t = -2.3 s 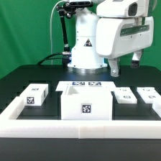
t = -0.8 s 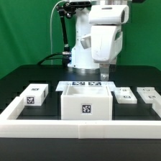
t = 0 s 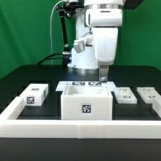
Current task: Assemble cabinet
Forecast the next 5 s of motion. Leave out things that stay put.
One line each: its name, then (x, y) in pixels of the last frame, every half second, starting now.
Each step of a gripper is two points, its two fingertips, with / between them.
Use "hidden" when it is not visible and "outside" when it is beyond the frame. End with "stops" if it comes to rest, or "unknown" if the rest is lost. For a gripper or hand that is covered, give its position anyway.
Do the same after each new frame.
white cabinet body: (87, 102) (87, 102) (87, 102) (87, 102) (87, 102) (88, 102) (85, 102) (87, 103) (97, 105) (106, 107) (117, 108)
gripper: (103, 82)/(100, 75) (94, 86)/(94, 78) (94, 88)/(93, 80) (94, 95)/(94, 86) (95, 97)/(95, 87) (95, 94)/(95, 90) (95, 92)/(95, 92) (96, 93)/(96, 93) (110, 96)/(110, 96) (111, 97)/(111, 96) (128, 99)/(128, 99)

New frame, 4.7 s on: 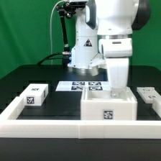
white cabinet body: (108, 107) (123, 109) (135, 110) (139, 111) stops
gripper: (115, 98)/(115, 97) (127, 99)/(127, 99) (142, 100)/(142, 100) (144, 104)/(140, 98) (146, 106)/(138, 96) (146, 92)/(138, 84) (144, 86)/(138, 79) (150, 86)/(145, 78) (152, 91)/(147, 84) (152, 97)/(148, 88) (151, 96)/(148, 91)

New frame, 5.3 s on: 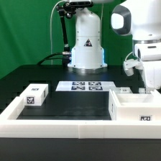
white cabinet body: (139, 111) (139, 111) (139, 111) (139, 111) (139, 111) (139, 111) (139, 111) (139, 111) (137, 111) (136, 110) (135, 110)
white cabinet door: (151, 96) (151, 96) (146, 89) (143, 87) (139, 86) (139, 86) (140, 85) (139, 85) (140, 86) (141, 87) (141, 87)
gripper: (150, 95)/(149, 93) (149, 95)/(149, 94) (145, 87)/(145, 86) (138, 84)/(138, 84) (138, 83)/(138, 83) (138, 83)/(138, 82) (138, 82)/(138, 82) (138, 82)/(137, 81) (138, 82)/(137, 82) (139, 84)/(139, 84) (139, 84)/(139, 84)

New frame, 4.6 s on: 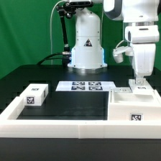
white cabinet door: (141, 87) (142, 87) (142, 88) (143, 89) (143, 90) (143, 92) (144, 93) (144, 95) (144, 97) (144, 98) (144, 99)
gripper: (139, 84)/(139, 84) (140, 85)/(139, 84) (141, 86)/(141, 85) (141, 86)/(141, 85) (141, 88)/(141, 87) (141, 88)/(141, 87) (141, 91)/(141, 90) (142, 93)/(142, 92) (142, 95)/(142, 94) (142, 96)/(142, 95) (143, 100)/(141, 91)

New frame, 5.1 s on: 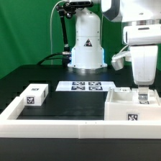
white cabinet door: (125, 95) (125, 95) (125, 95) (125, 95) (125, 95) (125, 95) (125, 95) (125, 95) (124, 96) (124, 95) (124, 87)
gripper: (143, 100)/(141, 91) (144, 96)/(142, 88) (139, 83)/(138, 76) (139, 84)/(137, 77) (128, 78)/(127, 72) (130, 82)/(127, 76) (124, 92)/(123, 84) (124, 94)/(124, 86) (124, 91)/(124, 90) (124, 90)/(124, 89) (124, 81)/(124, 80)

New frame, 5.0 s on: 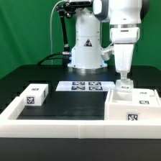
white cabinet door: (124, 87) (122, 86) (120, 85) (119, 85) (117, 85) (116, 85) (115, 85) (115, 86) (115, 86) (116, 86) (117, 87)
gripper: (124, 81)/(124, 80) (122, 81)/(122, 80) (120, 79)/(120, 78) (120, 79)/(120, 79) (115, 79)/(115, 78) (114, 79)/(114, 78) (114, 79)/(114, 78) (114, 79)/(114, 79) (114, 79)/(114, 79) (115, 80)/(115, 79) (115, 81)/(115, 80)

